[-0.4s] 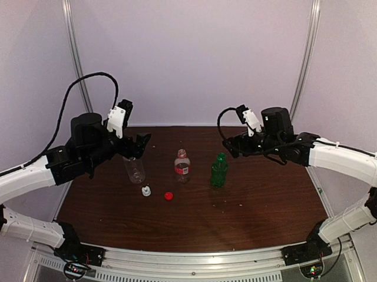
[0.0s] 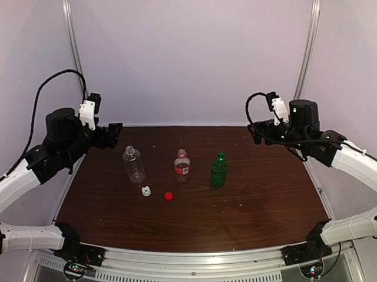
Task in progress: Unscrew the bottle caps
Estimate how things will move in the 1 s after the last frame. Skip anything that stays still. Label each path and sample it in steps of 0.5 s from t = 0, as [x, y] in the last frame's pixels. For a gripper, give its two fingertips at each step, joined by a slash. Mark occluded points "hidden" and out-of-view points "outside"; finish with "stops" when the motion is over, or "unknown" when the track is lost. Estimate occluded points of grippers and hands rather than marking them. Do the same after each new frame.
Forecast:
robot's right gripper: [248, 127]/[270, 122] [254, 131]/[277, 125] [254, 132]/[277, 126]

